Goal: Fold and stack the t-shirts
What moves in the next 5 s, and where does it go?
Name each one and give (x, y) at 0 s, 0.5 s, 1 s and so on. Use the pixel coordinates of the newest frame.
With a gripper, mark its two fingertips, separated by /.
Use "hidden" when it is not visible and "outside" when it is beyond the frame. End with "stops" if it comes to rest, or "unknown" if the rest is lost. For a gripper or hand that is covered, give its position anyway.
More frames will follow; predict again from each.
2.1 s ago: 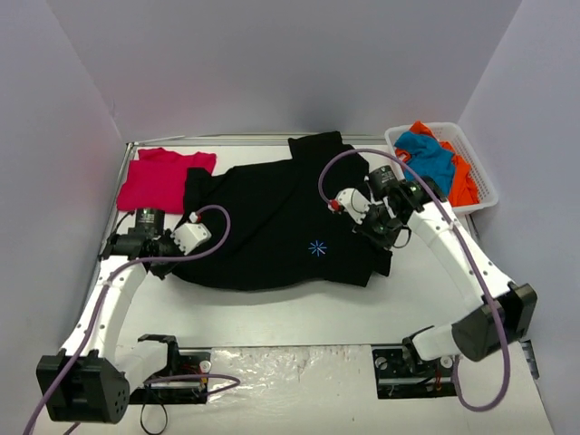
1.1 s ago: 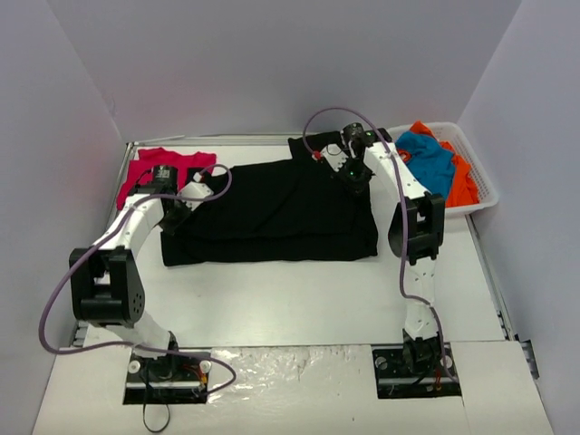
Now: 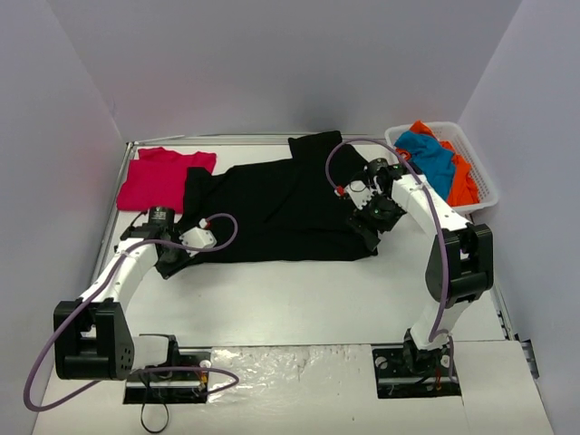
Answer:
black t-shirt: (278, 207) (278, 207) (278, 207) (278, 207) (278, 207) (278, 207) (278, 207) (278, 207) (280, 207) (284, 209) (293, 222)
left gripper: (164, 276)/(186, 265) (169, 283)/(198, 268) (169, 275)/(186, 265) (169, 271)/(174, 268) (169, 271)/(174, 268) (169, 270)/(173, 268) (167, 270)/(171, 269) (168, 272)/(171, 270) (167, 274)/(171, 272) (165, 274)/(169, 273) (161, 282)/(164, 280)
right gripper: (370, 249)/(390, 229) (370, 259)/(390, 240) (368, 262)/(388, 243) (367, 270)/(386, 252) (372, 265)/(384, 254) (376, 261)/(381, 257) (388, 253)/(392, 251) (375, 257)/(379, 254) (375, 255)/(378, 254) (387, 253)/(390, 251) (409, 267)/(413, 265)

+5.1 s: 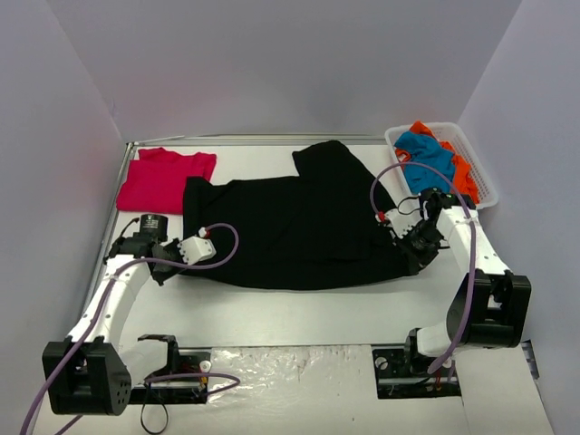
black t-shirt: (295, 225) (298, 235) (297, 240) stops
left gripper: (159, 284)/(163, 282) (156, 300)/(160, 298) (156, 293)/(180, 283) (166, 271)/(186, 258) (170, 263)/(188, 250) (171, 261)/(190, 249) (173, 262)/(192, 251) (174, 264)/(193, 253) stops
right gripper: (414, 271)/(418, 268) (422, 282)/(426, 279) (408, 285)/(426, 270) (378, 266)/(397, 254) (375, 264)/(394, 253) (373, 275)/(391, 266) (368, 276)/(385, 270) (363, 277)/(380, 272) (359, 276)/(376, 272) (361, 274)/(371, 271) (362, 265)/(366, 264)

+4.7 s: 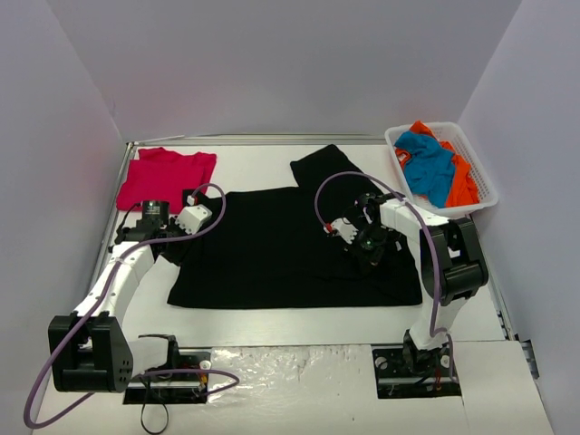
right gripper: (363, 272)/(368, 271) (361, 258)/(365, 258) (354, 247)/(358, 247) (348, 241)/(352, 240) (339, 231)/(349, 232) (337, 224)/(353, 228) (347, 227)/(362, 232) (355, 243)/(366, 245) (355, 248)/(361, 248) (355, 236)/(360, 236) (357, 224)/(362, 223)

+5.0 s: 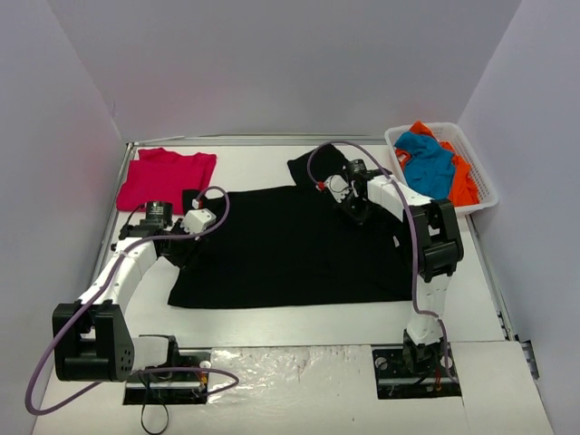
left gripper: (180, 268)/(199, 257) (179, 253)/(198, 243) (180, 223)/(199, 214) (177, 205)/(194, 197) (175, 203)/(191, 196) (177, 204)/(191, 198) (179, 203)/(187, 199) (178, 199)/(181, 198) (170, 192)/(173, 190) (173, 209)/(177, 208) (174, 211)/(178, 209)
right gripper: (357, 224)/(362, 223) (349, 190)/(363, 191) (345, 187)/(359, 189) (343, 186)/(357, 188) (343, 186)/(357, 188) (343, 188)/(356, 189) (345, 189)/(353, 190) (347, 183)/(351, 182) (350, 159)/(353, 158) (342, 165)/(347, 164) (335, 159)/(342, 163)

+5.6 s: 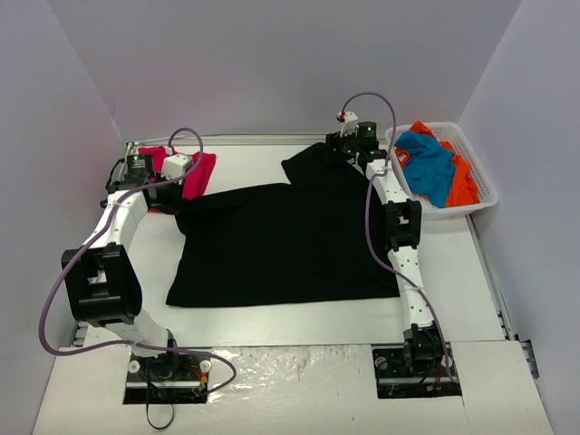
black t-shirt: (294, 236) (294, 236) (294, 236) (294, 236) (294, 236) (295, 236) (296, 243) (296, 253) (298, 259) stops
left gripper: (176, 213)/(179, 211) (178, 217)/(182, 216) (180, 218)/(184, 217) (181, 218)/(185, 217) (179, 210)/(183, 209) (176, 217)/(179, 215) (171, 225)/(174, 223) (171, 238)/(175, 236) (173, 249)/(177, 247) (172, 259)/(176, 257) (171, 270)/(176, 269)
right gripper: (327, 152)/(337, 162) (330, 152)/(338, 162) (332, 157)/(337, 160) (334, 158)/(338, 160) (342, 151)/(345, 152) (358, 142)/(361, 143) (372, 163)/(376, 164) (379, 184)/(382, 185) (388, 200)/(392, 201) (393, 212)/(396, 212) (392, 227)/(396, 228)

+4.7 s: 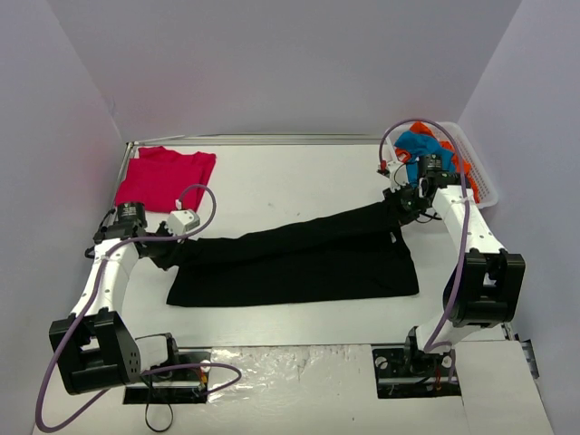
left gripper: (171, 263)/(175, 261) (170, 277)/(180, 275) (168, 283)/(188, 278) (168, 269)/(188, 260) (169, 264)/(189, 253) (170, 263)/(190, 252) (170, 264)/(190, 253) (170, 266)/(190, 255) (170, 270)/(189, 259) (170, 274)/(189, 263) (171, 278)/(190, 268)
right gripper: (393, 215)/(397, 216) (388, 236)/(396, 235) (382, 252)/(398, 248) (381, 245)/(398, 241) (377, 234)/(395, 230) (374, 237)/(392, 232) (373, 240)/(391, 235) (371, 249)/(387, 245) (372, 268)/(380, 265) (370, 282)/(375, 280) (366, 294)/(371, 292)

